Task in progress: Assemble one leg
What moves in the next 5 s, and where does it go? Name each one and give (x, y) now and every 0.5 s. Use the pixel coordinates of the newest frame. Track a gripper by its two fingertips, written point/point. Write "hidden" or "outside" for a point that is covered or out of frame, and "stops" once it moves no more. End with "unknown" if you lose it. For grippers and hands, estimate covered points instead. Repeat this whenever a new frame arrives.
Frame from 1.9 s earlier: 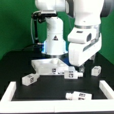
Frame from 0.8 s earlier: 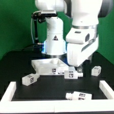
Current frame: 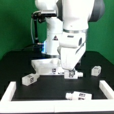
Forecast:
white table leg: (80, 97) (80, 97) (80, 97) (80, 97) (80, 97) (80, 97) (82, 96) (80, 95) (79, 94) (80, 94) (81, 94)
gripper: (73, 74)/(77, 67) (73, 82)/(78, 75) (71, 85)/(76, 77) (67, 92)/(73, 84) (67, 96)/(74, 88) (69, 97)/(75, 88) (72, 93)/(73, 92) (71, 87)/(71, 87) (69, 90)/(73, 85) (74, 97)/(83, 89) (76, 97)/(83, 91)

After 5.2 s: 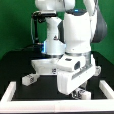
white table leg: (82, 94) (68, 84) (57, 80) (51, 81) (47, 83) (43, 84) stops
gripper: (77, 96)/(82, 92) (66, 83)/(71, 81) (57, 80)/(63, 78) (49, 81)/(55, 79) (40, 85)/(46, 83) (36, 85)/(46, 83) (37, 73)/(51, 70) (39, 69)/(53, 67) (36, 67)/(49, 64) (36, 66)/(49, 63) (33, 66)/(45, 63)

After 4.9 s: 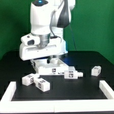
white square tabletop: (50, 66) (50, 66) (49, 66) (48, 66) (50, 64) (53, 61) (56, 59) (64, 59) (71, 62) (77, 68) (83, 76)
gripper: (34, 66)/(46, 63) (29, 69)/(41, 66) (28, 69)/(39, 67) (31, 69)/(36, 68) (34, 68)/(35, 68) (39, 59)/(40, 59) (39, 60)/(40, 60) (49, 59)/(50, 59) (50, 62)/(51, 62) (54, 67)/(55, 67) (61, 74)/(62, 74)

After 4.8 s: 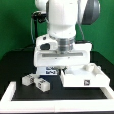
white square tabletop: (84, 76) (83, 77) (85, 88) (85, 90) (85, 91) stops
gripper: (61, 74)/(62, 74) (60, 75)/(61, 75) (62, 84)/(63, 84) (62, 87)/(64, 87) (61, 91)/(63, 91) (62, 92)/(65, 92) (55, 83)/(70, 83) (65, 74)/(82, 74) (73, 71)/(89, 72) (81, 69)/(97, 70) (83, 68)/(99, 69)

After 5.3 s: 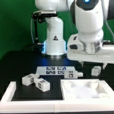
white table leg: (96, 71) (96, 71) (96, 71) (96, 71) (96, 71) (96, 71) (96, 71) (97, 71) (94, 68) (91, 65) (90, 65)
gripper: (85, 67)/(101, 68) (87, 67)/(101, 68) (85, 66)/(99, 68) (87, 68)/(101, 71) (88, 68)/(102, 71) (89, 70)/(102, 73) (89, 70)/(102, 73) (92, 70)/(100, 72) (91, 67)/(97, 68) (87, 64)/(93, 65) (85, 63)/(92, 63)

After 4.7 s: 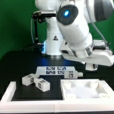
white table leg: (91, 66) (89, 64) (90, 62) (94, 62) (100, 65) (103, 68) (104, 74) (106, 76) (108, 79) (106, 82) (104, 83)
gripper: (88, 65)/(95, 66) (84, 61)/(91, 61) (85, 62)/(93, 62) (93, 57)/(101, 56) (95, 59)/(103, 58) (98, 61)/(106, 60) (100, 68)/(109, 67) (102, 70)/(110, 69) (104, 73)/(112, 72) (102, 76)/(110, 76) (100, 77)/(108, 76)

